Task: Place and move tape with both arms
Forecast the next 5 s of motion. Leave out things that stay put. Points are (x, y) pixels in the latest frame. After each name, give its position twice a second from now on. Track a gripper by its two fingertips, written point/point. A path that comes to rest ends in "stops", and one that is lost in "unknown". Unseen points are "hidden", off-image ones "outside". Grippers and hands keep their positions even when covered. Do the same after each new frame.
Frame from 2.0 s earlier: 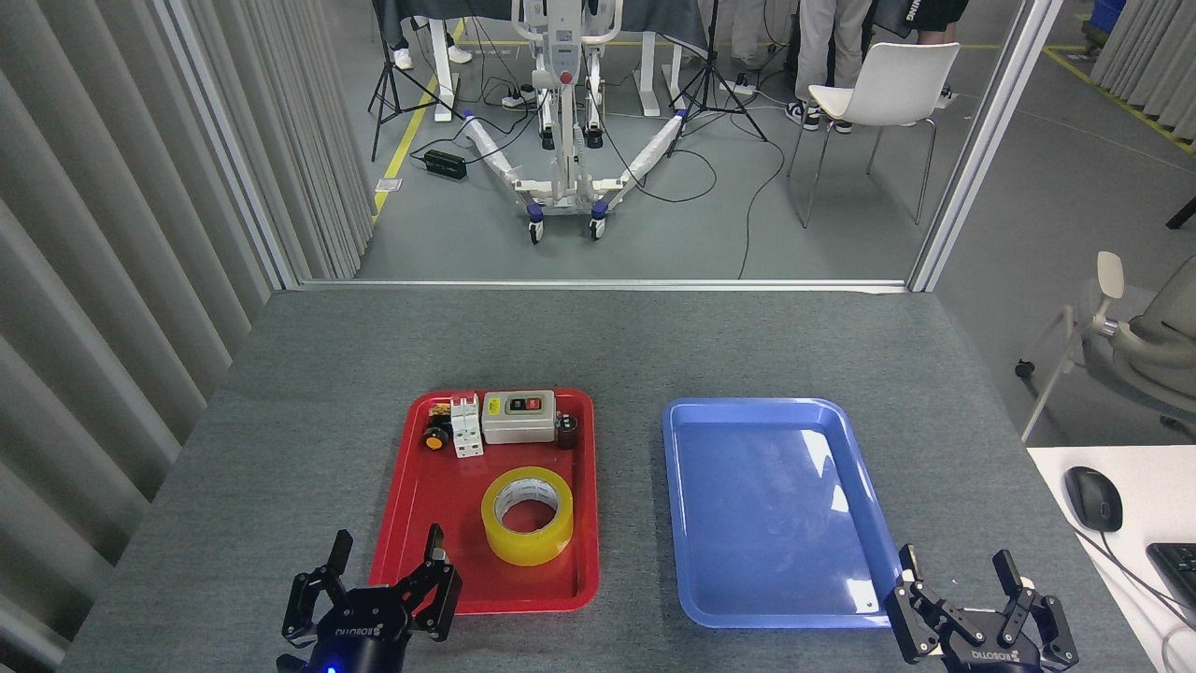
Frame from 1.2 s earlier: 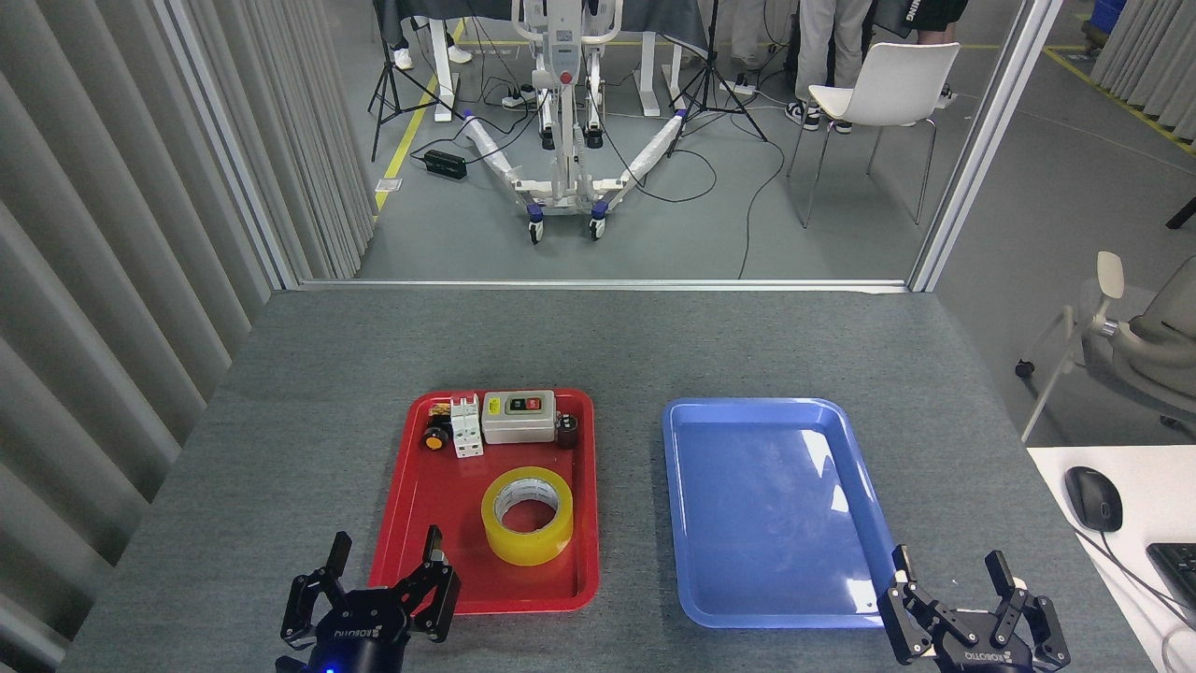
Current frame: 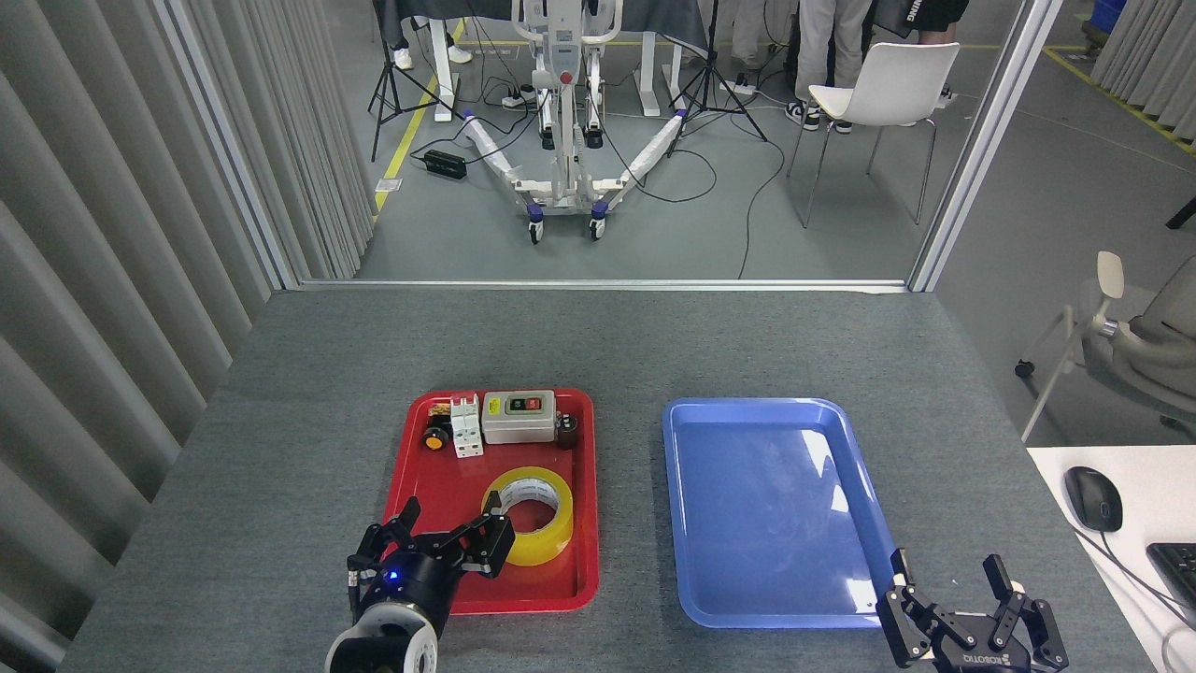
yellow tape roll: (527, 516) (527, 516) (527, 516) (527, 516) (527, 516) (527, 521) (521, 518) (516, 480) (534, 479) (606, 598) (684, 637)
robot's left gripper: (422, 500)/(496, 494) (446, 492)/(517, 485) (456, 497)/(526, 493) (458, 518)/(527, 514) (480, 518)/(517, 517) (484, 518)/(503, 517) (481, 515)/(491, 515) (483, 480)/(485, 480) (523, 496)/(524, 495) (595, 606)/(595, 605) (679, 649)/(679, 648)
robot's right gripper: (984, 556)/(898, 553) (983, 559)/(897, 556) (984, 560)/(898, 556) (985, 559)/(899, 555) (989, 558)/(902, 554) (987, 558)/(901, 554) (991, 556)/(905, 553) (1005, 533)/(916, 530) (969, 478)/(925, 496) (869, 543)/(845, 602) (750, 563)/(720, 652)

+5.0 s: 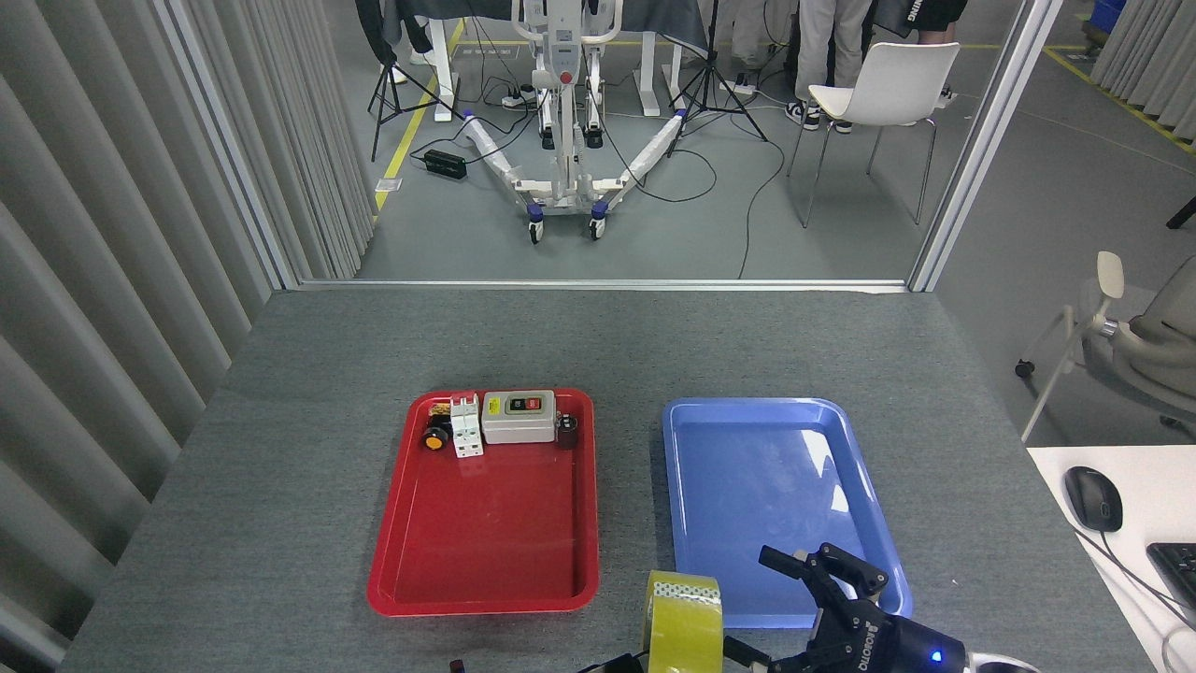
yellow tape roll: (684, 637) (686, 636) (680, 632) (674, 634) (663, 636) (670, 628) (711, 592) (810, 523) (861, 489) (809, 490) (780, 491)
robot's left gripper: (678, 649)/(678, 648) (680, 644)/(681, 643) (675, 641)/(675, 641) (671, 642)/(671, 641) (659, 639)/(659, 639) (634, 644)/(642, 643) (597, 620)/(604, 623) (449, 521)/(501, 529) (396, 494)/(478, 492) (382, 493)/(464, 490) (372, 499)/(455, 498)
robot's right gripper: (756, 561)/(725, 647) (729, 593)/outside (700, 538)/(679, 631) (660, 557)/(647, 608) (654, 581)/(650, 600) (654, 582)/(650, 601) (660, 576)/(655, 596) (870, 468)/(857, 475) (895, 487)/(880, 489) (841, 490)/(827, 489) (808, 497)/(793, 496)

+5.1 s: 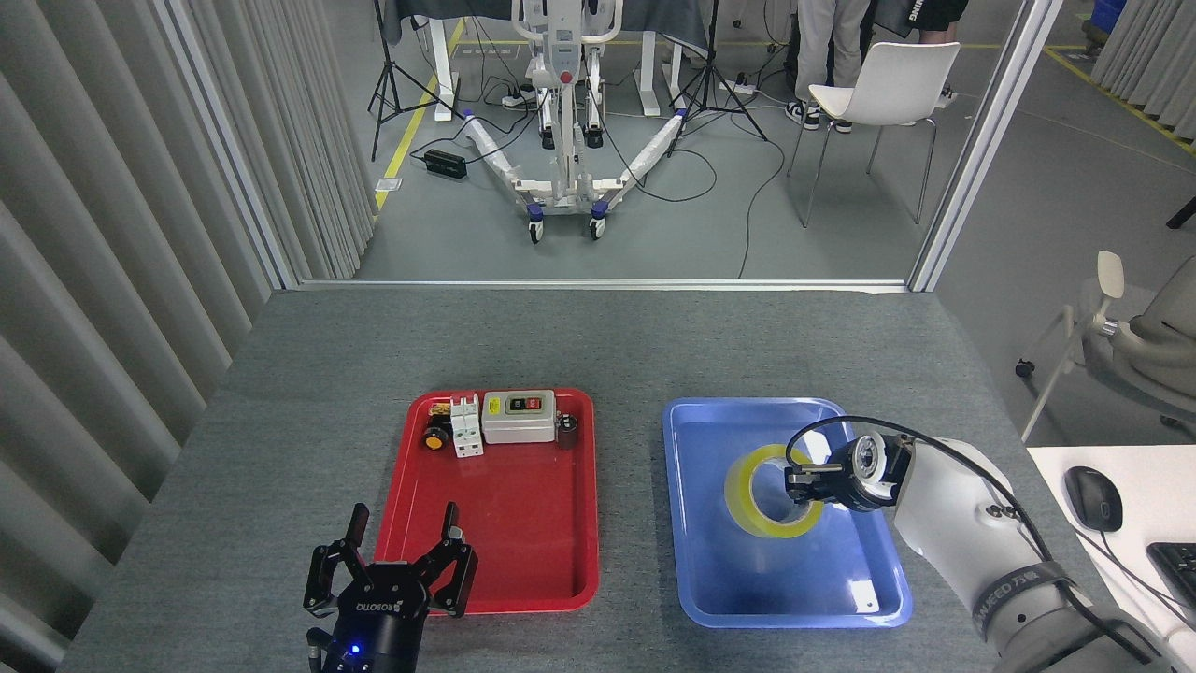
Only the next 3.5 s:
robot's left gripper: (369, 500)/(452, 499) (375, 507)/(457, 508) (372, 526)/(451, 524) (372, 525)/(450, 520) (363, 531)/(442, 526) (356, 522)/(436, 517) stops
robot's right gripper: (812, 497)/(794, 496) (814, 498)/(790, 497) (814, 502)/(784, 501) (862, 448)/(809, 444) (981, 432)/(903, 430) (1016, 527)/(926, 520) (1005, 548)/(915, 554) (1007, 551)/(917, 557)

